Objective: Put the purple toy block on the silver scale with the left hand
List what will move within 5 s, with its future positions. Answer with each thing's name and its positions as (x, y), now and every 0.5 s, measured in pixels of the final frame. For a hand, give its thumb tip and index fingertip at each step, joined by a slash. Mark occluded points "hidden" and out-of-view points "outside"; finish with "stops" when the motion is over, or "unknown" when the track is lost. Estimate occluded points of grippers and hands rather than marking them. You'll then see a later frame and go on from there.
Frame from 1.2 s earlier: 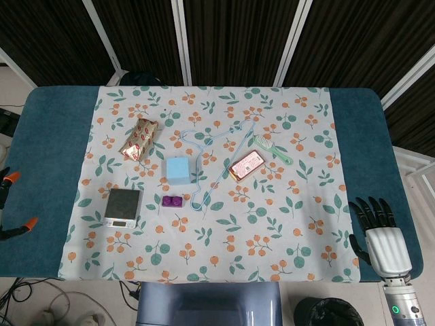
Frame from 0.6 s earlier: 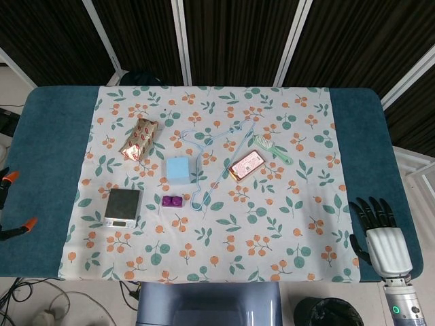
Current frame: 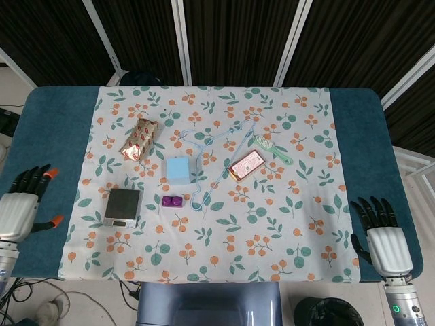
purple toy block: (172, 201) (172, 201) (172, 201) (172, 201) (172, 201) (172, 201) (170, 202) (162, 201) (144, 197) (124, 196) (121, 200)
left hand: (63, 216)/(58, 169) (111, 219)/(124, 180) (143, 227)/(158, 192) (158, 222)/(169, 190) (168, 220)/(179, 191) (173, 219)/(184, 191) (175, 215)/(182, 193) (167, 211)/(173, 192) (149, 206)/(156, 188) (129, 204)/(136, 186) (125, 208)/(133, 191)
right hand: (353, 234)/(351, 202) (356, 233)/(354, 201) (359, 232)/(358, 199) (360, 231)/(360, 198) (360, 231)/(360, 198) (361, 230)/(361, 198) (360, 231)/(359, 198) (358, 231)/(358, 199) stops

